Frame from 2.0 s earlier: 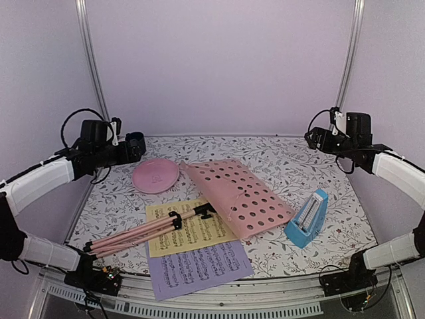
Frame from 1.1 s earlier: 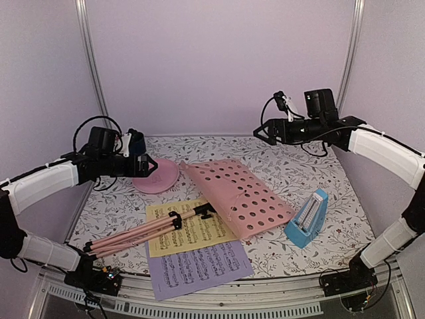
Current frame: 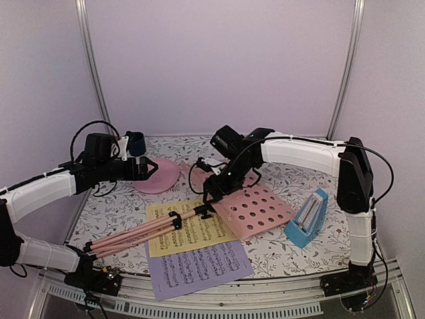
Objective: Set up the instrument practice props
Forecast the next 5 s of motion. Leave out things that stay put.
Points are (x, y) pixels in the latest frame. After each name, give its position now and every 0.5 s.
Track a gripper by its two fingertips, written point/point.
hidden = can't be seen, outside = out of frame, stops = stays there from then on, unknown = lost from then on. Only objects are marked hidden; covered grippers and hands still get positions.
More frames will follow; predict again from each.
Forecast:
pink music stand: (203, 207) (203, 207) (203, 207) (211, 186) (220, 165) (223, 118) (226, 86) (223, 78) (211, 83) stops
yellow sheet music: (189, 225) (189, 225) (189, 225) (191, 224) (193, 223) (201, 221) (204, 220) stops
purple sheet music: (197, 261) (197, 261) (197, 261) (197, 261) (197, 261) (203, 259) stops
robot's left gripper: (139, 168)/(158, 167) (139, 168)/(158, 167) (139, 169)/(158, 167) (139, 167)/(157, 165) (131, 149)/(149, 147) (128, 138)/(144, 137) (133, 133)/(146, 135) (158, 152)/(164, 159) (187, 153)/(189, 155) (189, 150)/(191, 152) (193, 142)/(197, 146)
robot's right gripper: (205, 202)/(218, 196) (206, 203)/(213, 199) (207, 201)/(208, 201) (210, 194)/(210, 194) (215, 155)/(216, 155) (213, 111)/(213, 111) (208, 62)/(209, 61) (213, 66)/(213, 66) (207, 77)/(207, 76) stops

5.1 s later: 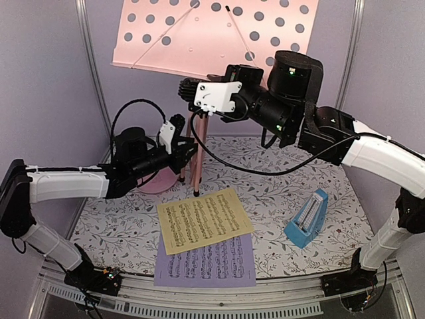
pink music stand: (211, 83) (223, 82) (245, 84) (246, 87) (244, 89) (239, 89) stops
robot's left gripper: (194, 141)/(200, 146) (204, 135)/(215, 145) (220, 129)/(233, 140) (233, 134)/(242, 142) (231, 126)/(246, 138) (215, 127)/(233, 141) (218, 134)/(220, 136) (228, 138)/(230, 140) (227, 135)/(237, 142) (227, 134)/(240, 143) (214, 135)/(227, 146)
robot's right gripper: (209, 75)/(209, 75) (218, 72)/(218, 71) (241, 73)/(241, 73) (241, 81)/(241, 80) (242, 80)/(242, 80) (238, 79)/(238, 79) stops

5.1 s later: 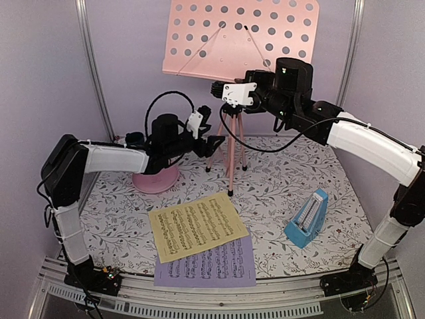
robot's left gripper: (210, 128)/(223, 139) (214, 126)/(224, 135) (218, 133)/(220, 135) (218, 133)/(220, 135) (217, 133)/(220, 135) (217, 133)/(220, 135) (217, 133)/(219, 135) (217, 133)/(219, 135) (218, 133)/(220, 134) (219, 132)/(221, 134) (224, 137)/(227, 139)
robot's right gripper: (236, 79)/(236, 79) (235, 80)/(235, 79) (230, 79)/(231, 74) (210, 81)/(219, 51) (196, 114)/(218, 80) (229, 156)/(244, 147) (226, 152)/(237, 148) (225, 144)/(233, 142) (227, 146)/(229, 145) (233, 146)/(236, 145) (242, 153)/(245, 152)

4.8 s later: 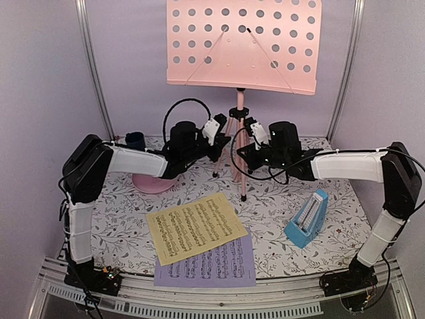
pink music stand: (242, 91) (239, 93) (238, 94) (237, 95) (233, 93) (233, 92) (237, 92) (240, 91) (246, 90) (254, 88) (261, 86)
robot's left gripper: (224, 135)/(227, 137) (221, 140)/(223, 142) (218, 144)/(220, 146) (220, 144)/(222, 146) (214, 140)/(216, 142) (216, 138)/(218, 140) (219, 137)/(221, 139) (221, 135)/(223, 137) (229, 132)/(231, 134) (233, 129)/(235, 132) (240, 125)/(241, 127)
robot's right gripper: (241, 150)/(243, 149) (241, 156)/(244, 154) (243, 160)/(245, 159) (243, 163)/(249, 159) (258, 144)/(274, 133) (247, 148)/(258, 135) (237, 142)/(245, 131) (245, 136)/(247, 134) (256, 135)/(258, 133) (261, 134)/(263, 132) (268, 132)/(270, 130)

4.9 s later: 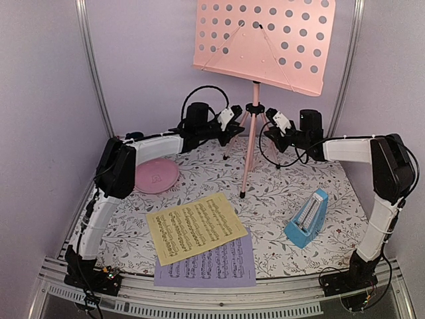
robot's left gripper: (239, 125)/(240, 127) (236, 125)/(239, 130) (215, 135)/(225, 144) (233, 166)/(243, 175) (245, 165)/(252, 172) (244, 173)/(246, 174) (238, 178)/(240, 180) (244, 179)/(246, 181) (234, 164)/(243, 173) (224, 135)/(232, 146) (231, 141)/(234, 148)

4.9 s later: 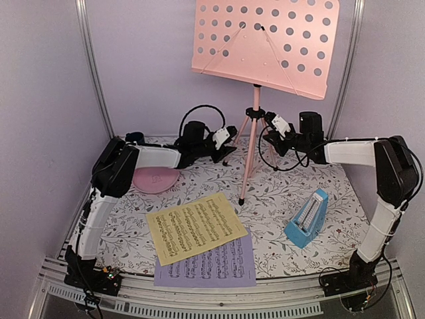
pink music stand: (262, 90) (260, 89) (257, 88) (251, 87) (244, 85) (237, 84) (234, 85) (231, 87) (230, 90) (234, 93) (245, 95)
robot's left gripper: (231, 141)/(235, 149) (225, 146)/(226, 148) (218, 140)/(219, 142) (212, 138)/(214, 140) (207, 139)/(209, 141) (203, 141)/(205, 143) (202, 143)/(203, 145) (199, 149)/(200, 151) (197, 155)/(199, 157) (199, 160)/(201, 162) (210, 158)/(212, 160)
robot's right gripper: (266, 136)/(268, 134) (262, 134)/(264, 132) (260, 131)/(262, 129) (259, 130)/(261, 127) (256, 128)/(258, 126) (251, 129)/(253, 125) (253, 140)/(262, 123) (257, 131)/(272, 115) (263, 132)/(278, 121) (258, 143)/(271, 134) (243, 160)/(254, 154)

